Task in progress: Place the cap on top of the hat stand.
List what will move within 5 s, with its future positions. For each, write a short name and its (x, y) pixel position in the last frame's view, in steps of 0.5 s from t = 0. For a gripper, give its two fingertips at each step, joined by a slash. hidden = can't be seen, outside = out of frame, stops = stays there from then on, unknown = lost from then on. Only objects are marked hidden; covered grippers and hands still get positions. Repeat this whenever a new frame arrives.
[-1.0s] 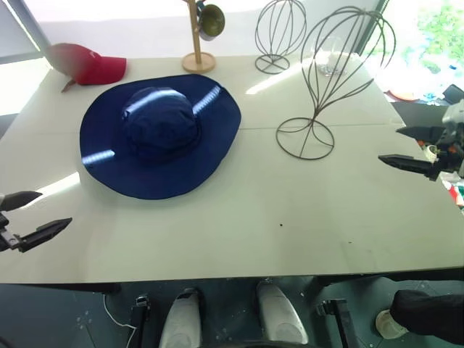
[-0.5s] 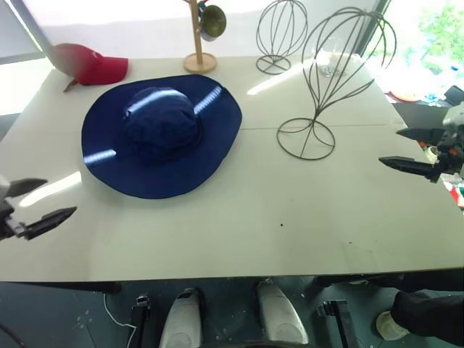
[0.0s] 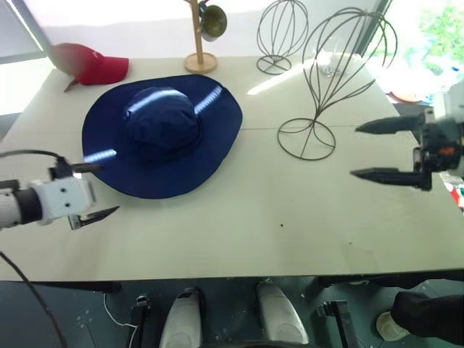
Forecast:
navy wide-brimmed hat: (161, 135) (163, 134) (175, 132) (181, 122) (243, 48) (272, 34) (289, 30) (308, 21) (334, 7) (384, 19) (381, 65)
left gripper: (104, 167)/(120, 207) (143, 177)/(141, 211) (162, 149)/(160, 183) (169, 158)/(168, 163) (208, 46)/(211, 52) (243, 15)/(244, 19) (267, 0)/(268, 0) (297, 0)/(299, 0) (336, 0)/(338, 0) (401, 8)/(400, 12) (364, 54)/(361, 61)
right gripper: (355, 130)/(349, 172) (334, 134)/(330, 184) (341, 123)/(332, 173) (342, 120)/(331, 169) (420, 75)/(393, 123) outside outside outside outside outside outside

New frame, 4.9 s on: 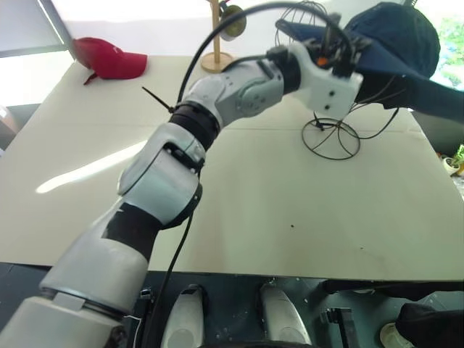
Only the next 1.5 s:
navy wide-brimmed hat: (384, 61) (371, 75) (375, 74) (373, 80)
left gripper: (370, 42)/(367, 51) (344, 88)/(340, 93) (333, 86)/(330, 91) (328, 84)/(325, 90)

